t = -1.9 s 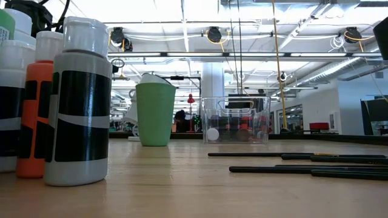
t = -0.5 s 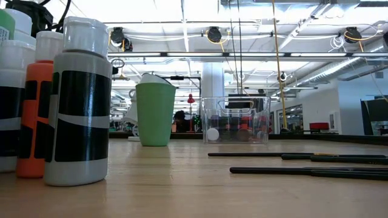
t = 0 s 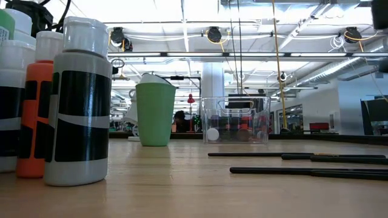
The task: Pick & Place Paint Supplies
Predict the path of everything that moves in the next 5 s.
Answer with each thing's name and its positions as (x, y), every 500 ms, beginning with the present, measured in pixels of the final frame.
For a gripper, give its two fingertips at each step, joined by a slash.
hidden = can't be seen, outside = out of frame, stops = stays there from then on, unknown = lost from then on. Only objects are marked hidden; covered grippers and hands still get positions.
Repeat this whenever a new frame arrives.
fan paintbrush with orange bristles: hidden (238, 18) (217, 19) (211, 18) (210, 19) (209, 21) (206, 22) (205, 23) (206, 24) (184, 27) (174, 39)
robot's left gripper: (119, 69)/(119, 69) (119, 66)/(119, 65) (113, 34)/(112, 33) (139, 8)/(138, 6) (171, 9)/outside outside outside outside outside outside (157, 15)/(157, 15)
robot's right gripper: outside (286, 38)/(286, 38) (222, 39)/(222, 39) (216, 49)/(216, 49) (217, 33)/(217, 33) (215, 51)/(215, 51) (213, 50)/(213, 50) (214, 53)/(214, 53) (214, 54)/(214, 54) (217, 69)/(216, 69) (217, 69)/(217, 69)

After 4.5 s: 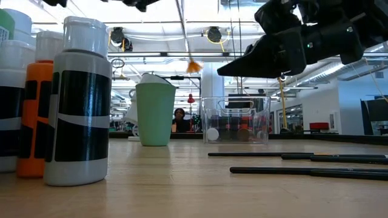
fan paintbrush with orange bristles: (184, 27) (174, 39) (165, 51) (155, 64) (156, 78) (164, 103) (164, 103) (168, 102) (170, 104) stops
robot's left gripper: outside (157, 15)/(157, 15) (158, 27)/(158, 27) (157, 31)/(157, 31) (162, 48)/(162, 48) (174, 77)/(174, 77) (174, 84)/(174, 84) (174, 86)/(176, 85) (165, 36)/(164, 30) (103, 23)/(103, 23) (111, 36)/(111, 36)
robot's right gripper: (217, 69)/(216, 69) (217, 69)/(217, 69) (217, 70)/(217, 70) (217, 71)/(217, 71) (217, 71)/(217, 71) (216, 66)/(216, 66) (216, 67)/(216, 67) (218, 69)/(217, 69) (220, 74)/(220, 75) (221, 77)/(221, 78) (236, 26)/(236, 26)

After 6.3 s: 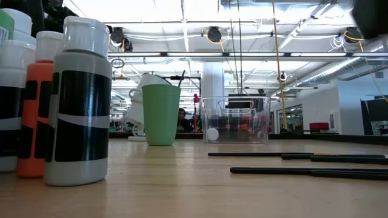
black paintbrush with silver ferrule: (330, 171) (330, 171) (330, 171) (330, 171) (330, 171) (330, 171) (330, 171) (330, 171) (337, 171) (370, 167) (368, 161)
green paintbrush with orange tip: (367, 160) (367, 160) (367, 160) (367, 160) (367, 160) (367, 160) (367, 160) (367, 160) (353, 159) (283, 153) (269, 150)
robot's left gripper: (111, 27)/(111, 27) (111, 32)/(111, 32) (111, 34)/(111, 34) (111, 36)/(111, 35) (111, 37)/(111, 37) stops

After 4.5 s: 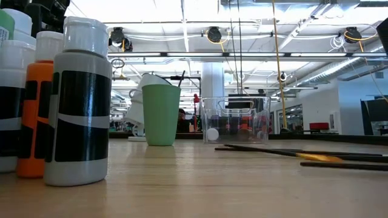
dark paintbrush with gold ferrule: hidden hidden (317, 3) (240, 7) (216, 14) (203, 16) (203, 14) (203, 12) (200, 23) (180, 24) (152, 20)
black paintbrush with silver ferrule: (370, 167) (368, 161) (367, 159) stops
green paintbrush with orange tip: (283, 153) (269, 150) (261, 148) stops
robot's left gripper: (111, 39)/(110, 39) (111, 39)/(110, 39) (109, 16)/(108, 15) outside outside outside outside outside outside outside outside
robot's right gripper: outside outside outside (243, 8)/(243, 8) (215, 28)/(215, 28) (209, 39)/(209, 39) (208, 39)/(208, 39) (208, 39)/(208, 39) (209, 43)/(209, 43) (212, 55)/(212, 55) (215, 49)/(215, 49)

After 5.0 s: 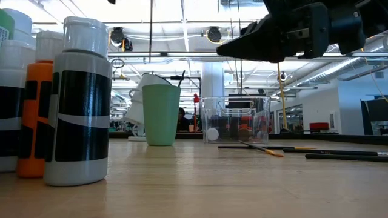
dark paintbrush with gold ferrule: (151, 17) (167, 68) (169, 96) (170, 105) stops
robot's left gripper: outside (180, 39)/(180, 39) (178, 58)/(178, 58) (182, 78)/(182, 78) (172, 61)/(174, 59) outside (103, 34)/(103, 34) (103, 40)/(103, 40) stops
robot's right gripper: (215, 50)/(215, 50) (217, 53)/(217, 53) (219, 58)/(219, 58) (218, 56)/(218, 56) (218, 57)/(218, 57) (224, 56)/(224, 56) (212, 48)/(212, 48) (282, 66)/(282, 66) outside/(387, 110) outside outside

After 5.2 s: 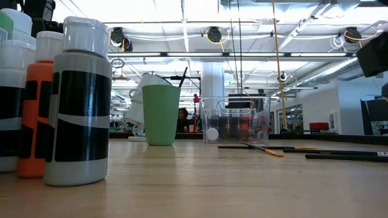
black paintbrush with silver ferrule: (367, 159) (367, 159) (370, 160) (326, 94) (244, 17) (173, 5) (133, 8) (111, 11) (105, 14) stops
robot's left gripper: (103, 40)/(103, 40) (103, 40)/(103, 40) (103, 40)/(103, 40) (103, 40)/(103, 40) (99, 25)/(98, 25) (91, 11)/(90, 11) (90, 7)/outside (87, 1)/outside (93, 4)/outside (108, 19)/(97, 8) (117, 11)/outside
robot's right gripper: outside outside outside outside (254, 13)/(254, 13) (182, 33)/(182, 33) (145, 36)/(145, 36) (123, 33)/(123, 33) (129, 48)/(129, 48) (125, 43)/(125, 43) (127, 45)/(127, 45)

